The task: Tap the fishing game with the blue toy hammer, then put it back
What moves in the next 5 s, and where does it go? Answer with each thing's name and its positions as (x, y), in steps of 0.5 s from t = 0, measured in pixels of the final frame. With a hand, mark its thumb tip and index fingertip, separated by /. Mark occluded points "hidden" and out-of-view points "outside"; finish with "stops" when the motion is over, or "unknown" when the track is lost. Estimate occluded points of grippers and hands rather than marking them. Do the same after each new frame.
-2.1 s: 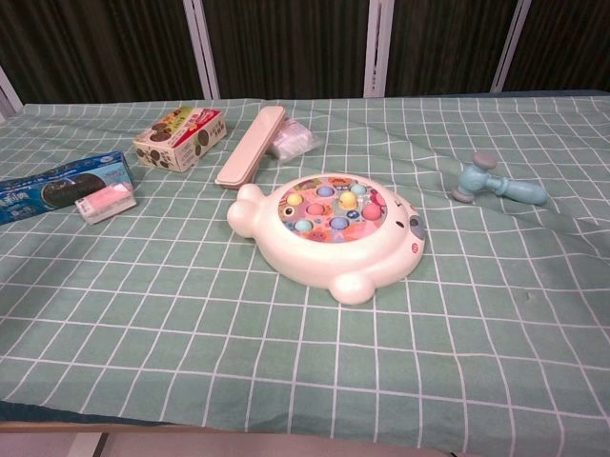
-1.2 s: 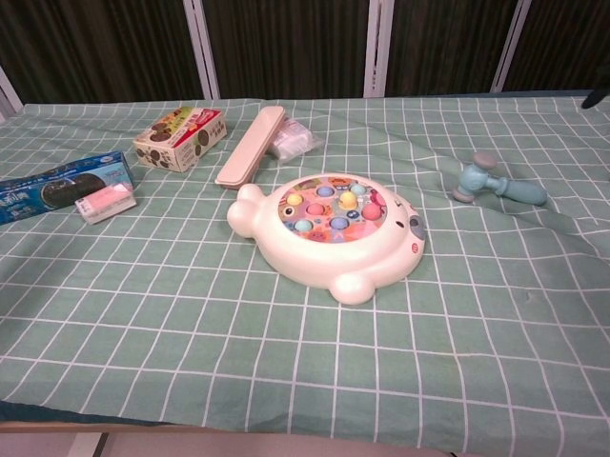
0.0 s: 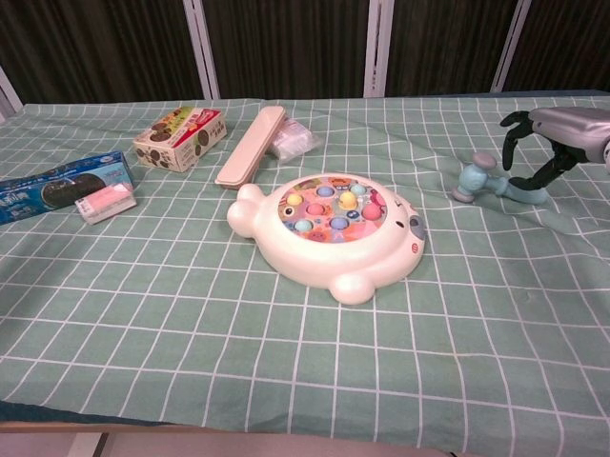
blue toy hammer: (497, 184) (497, 184) (497, 184) (500, 185) (501, 185) (504, 184) (507, 178) (505, 153) (449, 145) (408, 160) (410, 171)
right robot hand: (509, 181)/(506, 169) (493, 187)/(491, 176) (490, 187)/(490, 176) (494, 187)/(495, 177) (495, 188)/(497, 177) (498, 188)/(501, 177) (500, 184)/(504, 172) (497, 160)/(500, 148) (444, 154)/(444, 139) (401, 169)/(398, 153) (403, 179)/(399, 164)

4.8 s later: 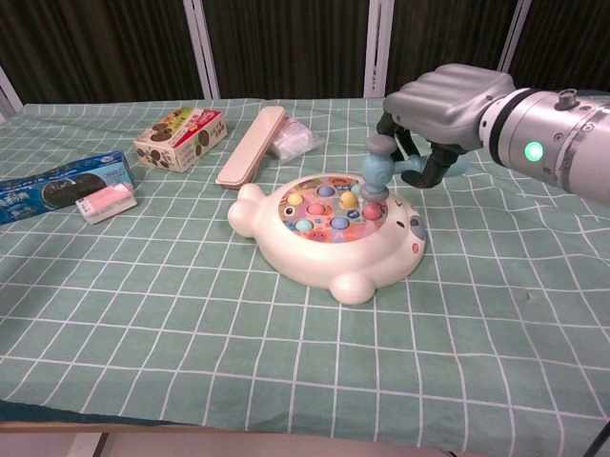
blue toy hammer: (409, 168) (412, 177) (394, 168) (389, 161) (437, 155) (507, 175) (518, 207) (520, 213) (526, 216) (531, 218) (537, 214)
right robot hand: (401, 175)/(397, 160) (405, 185)/(400, 170) (386, 176)/(383, 161) (381, 169)/(379, 154) (430, 163)/(431, 148) (502, 183)/(506, 169) (511, 213)/(513, 199) (512, 219)/(515, 204) (516, 224)/(519, 205) (519, 227)/(523, 206) (523, 226)/(527, 204)

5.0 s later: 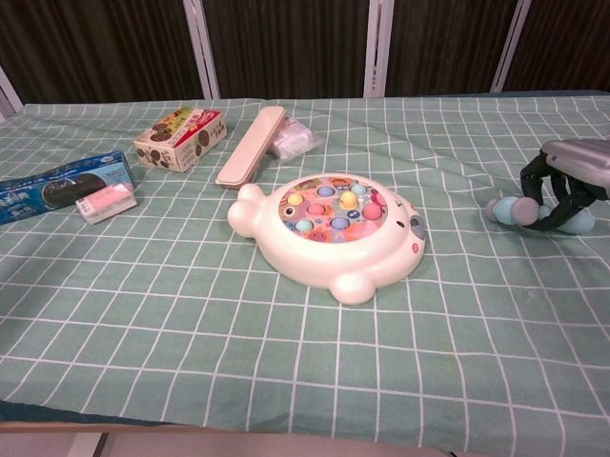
blue toy hammer: (537, 214) (537, 213) (536, 208) (536, 204) (539, 202) (540, 200) (543, 198) (548, 203) (544, 200) (540, 196) (540, 196)
right robot hand: (523, 226)/(527, 204) (522, 225)/(526, 203) (521, 218)/(524, 195) (523, 214)/(526, 189) (526, 211)/(527, 185) (528, 208)/(519, 175) (533, 207)/(522, 171) (539, 216)/(524, 151) (540, 212)/(522, 145) (532, 208)/(519, 143) (534, 208)/(522, 145)

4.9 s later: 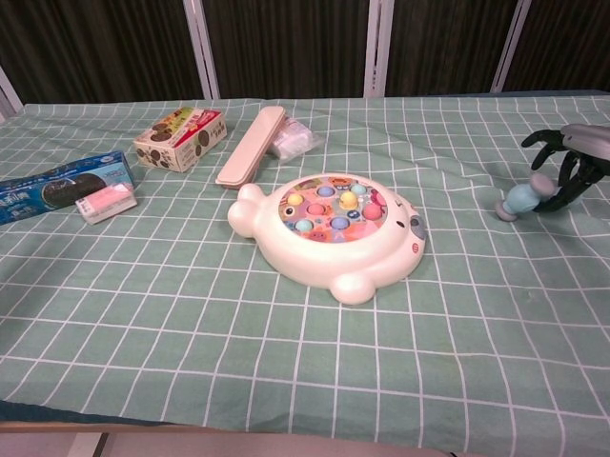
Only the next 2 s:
right robot hand: (534, 208)/(521, 146) (536, 206)/(524, 143) (541, 207)/(526, 140) (561, 177)/(555, 127) (584, 129)/(598, 113)

